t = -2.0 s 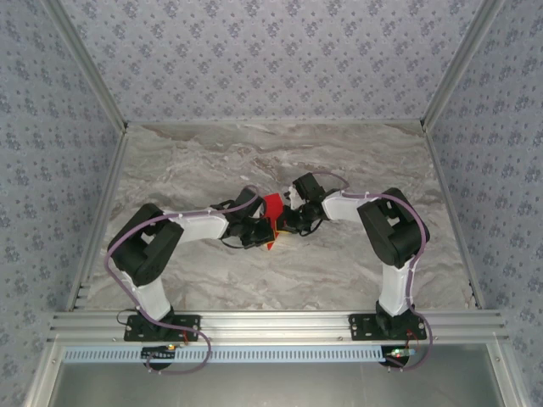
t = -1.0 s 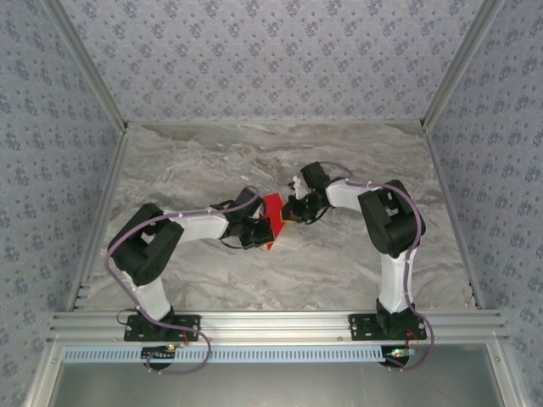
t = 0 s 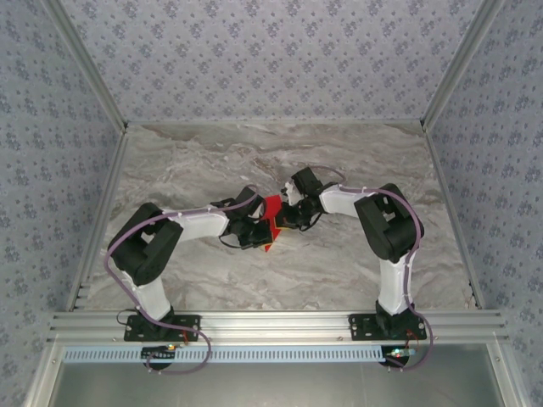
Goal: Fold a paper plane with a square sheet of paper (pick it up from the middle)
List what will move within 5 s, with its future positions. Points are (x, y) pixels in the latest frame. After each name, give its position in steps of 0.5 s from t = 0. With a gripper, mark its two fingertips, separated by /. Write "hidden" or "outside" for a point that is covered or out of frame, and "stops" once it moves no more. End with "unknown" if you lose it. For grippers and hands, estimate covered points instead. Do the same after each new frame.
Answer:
red folded paper: (272, 219) (272, 219) (272, 219) (272, 219) (272, 219) (272, 219) (283, 205) (294, 201) (293, 209) stops
robot's left gripper: (269, 243)/(269, 243) (266, 252)/(266, 252) (266, 230)/(267, 230) (266, 224)/(266, 224) (263, 227)/(264, 227) (263, 227)/(263, 227) (251, 209)/(264, 205) (251, 200)/(271, 197) (270, 208)/(288, 219) (279, 214)/(289, 224) (282, 216)/(289, 225)
robot's right gripper: (276, 227)/(276, 227) (277, 227)/(277, 227) (277, 218)/(281, 219) (287, 211)/(295, 216) (281, 214)/(288, 218) (277, 217)/(282, 220) (285, 208)/(285, 208) (297, 196)/(297, 196) (299, 210)/(299, 210) (298, 211)/(298, 211) (297, 214)/(297, 214)

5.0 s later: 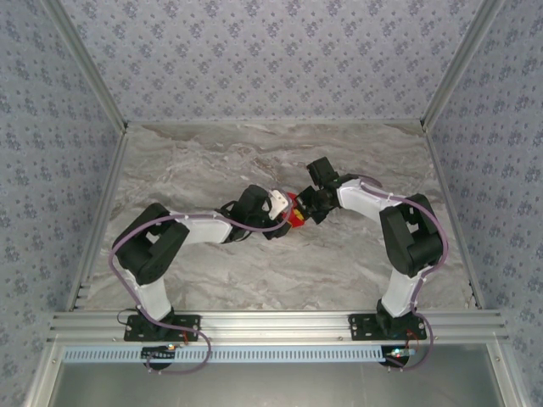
robot's left gripper: (282, 216)/(289, 225) (280, 217)/(286, 223) (281, 219)/(284, 223) (283, 228)/(285, 230) (286, 231)/(288, 231) (285, 230)/(287, 230) (284, 231)/(286, 231) (283, 232)/(288, 231) (273, 227)/(281, 225) (282, 221)/(285, 220) (286, 228)/(286, 227)
robot's right gripper: (297, 214)/(297, 214) (297, 214)/(297, 214) (296, 207)/(304, 218) (297, 204)/(308, 216) (301, 208)/(310, 217) (297, 215)/(304, 221) (292, 214)/(299, 220) stops

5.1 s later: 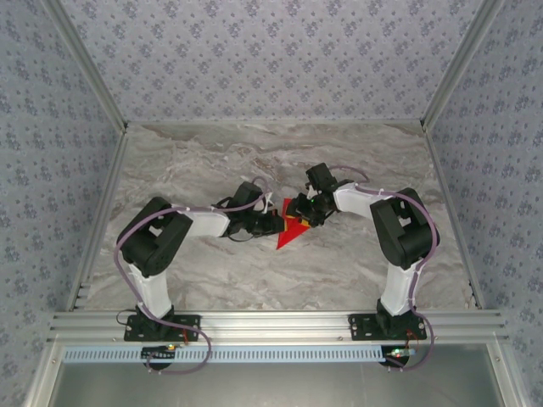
robot's right gripper: (289, 216)/(299, 222) (290, 217)/(300, 222) (291, 218)/(299, 223) (290, 219)/(300, 223) (289, 219)/(300, 224) (288, 218)/(300, 224) (289, 219)/(299, 224) (290, 219)/(299, 224) (290, 220)/(300, 225) (293, 211)/(298, 213) (288, 223)/(288, 223)

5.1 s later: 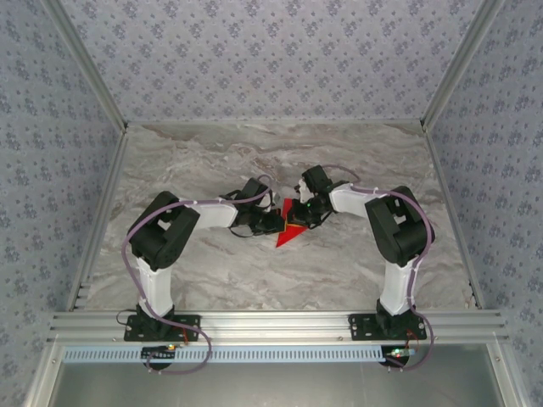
robot's left gripper: (283, 230)/(284, 230) (283, 231)/(283, 231) (283, 231)/(283, 231) (283, 231)/(284, 231) (283, 231)/(284, 231) (283, 230)/(284, 230) (288, 225)/(290, 224) (284, 239)/(286, 238) (283, 241)/(285, 240) (278, 247)/(278, 247) (275, 253)/(276, 253)
robot's right gripper: (289, 223)/(289, 223) (303, 210)/(303, 210) (290, 216)/(290, 216) (308, 197)/(308, 197) (290, 207)/(290, 207) (288, 218)/(288, 218) stops

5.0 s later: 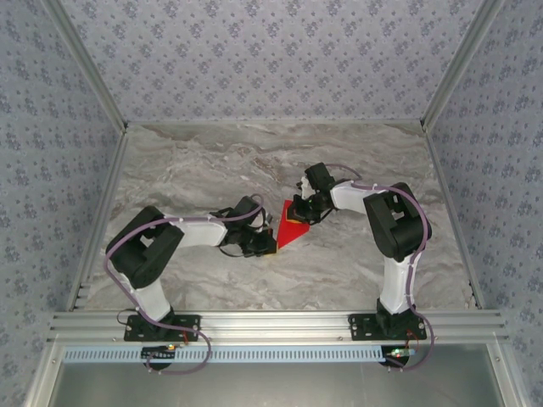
robot's left gripper: (275, 253)/(276, 253) (282, 227)/(283, 227) (283, 234)/(284, 234) (276, 253)/(277, 253) (280, 236)/(281, 236) (279, 242)/(279, 242) (279, 242)/(279, 242) (279, 242)/(279, 242) (278, 243)/(279, 243) (279, 241)/(282, 241) (259, 210)/(279, 204)
robot's right gripper: (288, 220)/(288, 220) (288, 220)/(288, 220) (288, 220)/(288, 220) (288, 220)/(288, 220) (288, 220)/(288, 220) (288, 219)/(288, 219) (285, 222)/(285, 222) (282, 232)/(282, 232) (294, 214)/(294, 214) (313, 190)/(315, 191) (301, 205)/(310, 211)

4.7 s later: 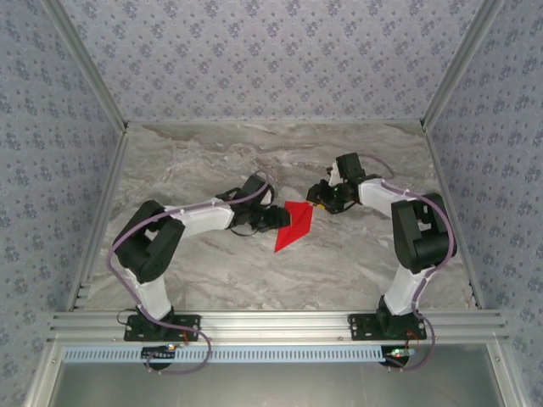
red folded paper: (294, 222) (294, 222) (294, 222) (295, 210) (297, 198) (292, 169) (285, 167) (279, 171) (272, 181) (265, 201) (260, 214)
robot's left gripper: (279, 226)/(288, 224) (250, 206)/(274, 198) (247, 205)/(271, 197) (245, 204)/(269, 195) (242, 208)/(263, 195) (267, 197)/(278, 183) (280, 186)/(283, 180) (276, 182)/(277, 181) (261, 181)/(263, 180) (249, 196)/(253, 198) (252, 203)/(274, 204)
robot's right gripper: (307, 200)/(313, 204) (296, 207)/(305, 214) (290, 210)/(297, 216) (284, 212)/(290, 215) (290, 202)/(291, 202) (289, 159)/(289, 160) (280, 161)/(280, 161) (281, 166)/(281, 168) (298, 172)/(309, 182) (311, 182)/(326, 192) (314, 187)/(329, 196)

